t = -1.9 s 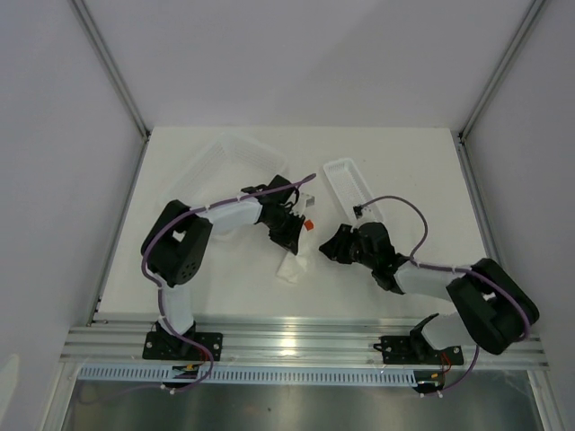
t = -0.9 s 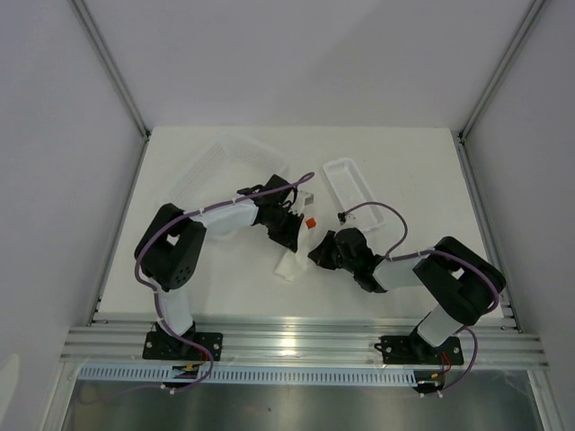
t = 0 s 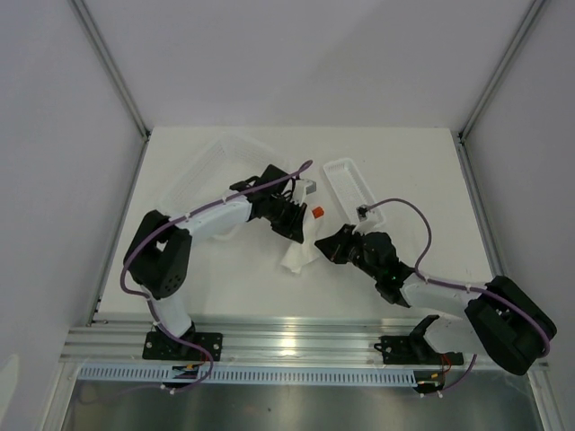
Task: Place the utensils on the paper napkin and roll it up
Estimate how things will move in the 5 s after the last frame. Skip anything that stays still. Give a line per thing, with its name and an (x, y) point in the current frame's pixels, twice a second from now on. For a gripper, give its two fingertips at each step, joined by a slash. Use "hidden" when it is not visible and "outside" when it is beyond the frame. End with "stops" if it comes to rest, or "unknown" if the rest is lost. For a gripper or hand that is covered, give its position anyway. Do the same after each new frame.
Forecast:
napkin roll with orange utensils: (304, 240) (307, 234) (310, 233) (314, 231) (316, 231) (318, 230) (321, 228) (319, 220) (320, 210) (321, 205) (325, 199)
robot's left gripper: (302, 240)/(302, 241) (306, 235)/(306, 235) (309, 235)/(310, 235) (312, 234)/(313, 234) (315, 234)/(315, 234) (315, 230)/(319, 233) (311, 225)/(316, 231) (308, 238)/(311, 246) (310, 242)/(312, 250) (312, 244)/(312, 245) (312, 243)/(314, 251)
robot's right gripper: (316, 242)/(316, 242) (314, 242)/(319, 242) (315, 241)/(320, 241) (314, 242)/(320, 241) (313, 240)/(316, 239) (316, 239)/(316, 239) (320, 238)/(320, 238) (316, 230)/(316, 229) (315, 221)/(315, 221) (316, 221)/(316, 221) (319, 216)/(319, 216)

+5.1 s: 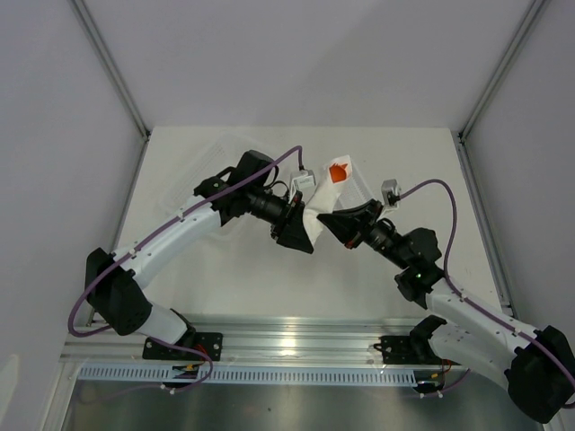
napkin roll with orange utensils: (326, 198) (325, 196) (320, 189) (317, 186) (311, 191) (305, 179) (300, 180) stops
robot's left gripper: (312, 244)/(313, 251) (311, 243)/(311, 244) (306, 231)/(311, 242) (303, 219)/(308, 231) (291, 196)/(300, 213) (289, 167)/(298, 186) (296, 161)/(300, 176) (300, 163)/(304, 180) (302, 173)/(303, 180) (303, 178)/(303, 178) (299, 169)/(302, 188)
robot's right gripper: (319, 214)/(319, 214) (318, 213)/(318, 213) (312, 208)/(312, 208) (310, 205)/(310, 204) (310, 206)/(311, 206) (306, 194)/(306, 194) (302, 195)/(302, 195) stops

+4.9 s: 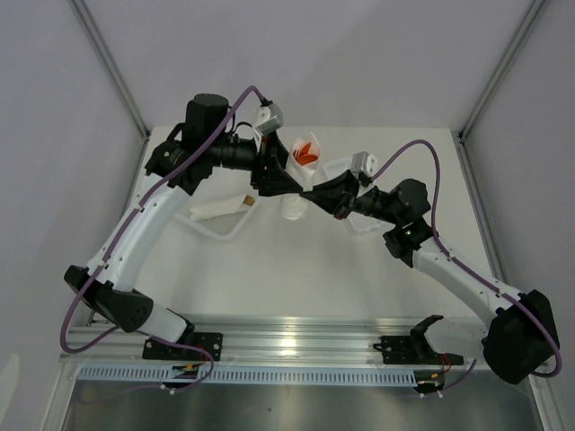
napkin roll with orange utensils: (300, 176) (300, 177) (301, 162) (265, 142) (221, 155) (225, 162) (234, 178) (232, 169) (236, 170) (240, 175) (241, 176)
robot's left gripper: (301, 169)/(303, 188) (296, 181)/(297, 183) (275, 160)/(288, 187) (183, 161)/(216, 171) (165, 172)/(199, 177) stops
robot's right gripper: (301, 191)/(301, 191) (302, 192)/(302, 191) (301, 178)/(301, 178) (252, 145)/(252, 145) (209, 163)/(209, 164) (218, 166)/(218, 166) (231, 183)/(232, 183) (233, 171)/(233, 171) (231, 175)/(231, 175) (236, 180)/(236, 180) (237, 180)/(239, 182)

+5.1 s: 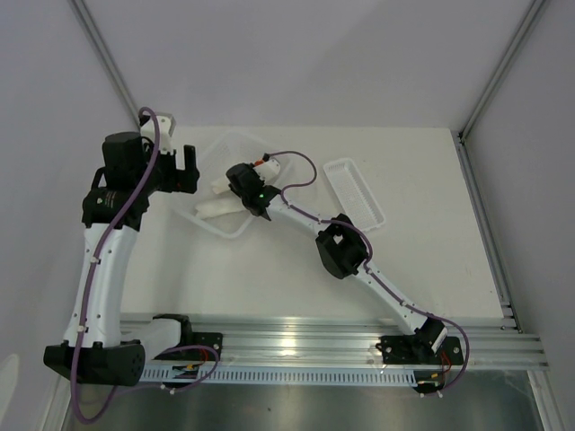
robot's left gripper: (163, 168)/(197, 173) (185, 167)/(200, 170) (211, 163)/(219, 166) (221, 183)/(228, 185) (222, 186)/(228, 188) (224, 188)/(232, 190) (224, 190)/(232, 192) (225, 190)/(232, 192) (227, 187)/(237, 190) (231, 181)/(241, 185) (231, 181)/(242, 185)
robot's right gripper: (237, 180)/(239, 182) (239, 182)/(241, 184) (240, 183)/(243, 185) (240, 182)/(243, 184) (241, 182)/(243, 184) (241, 182)/(243, 185) (241, 180)/(247, 187) (243, 170)/(248, 177) (254, 161)/(258, 166) (266, 166)/(268, 169) (270, 165)/(272, 168)

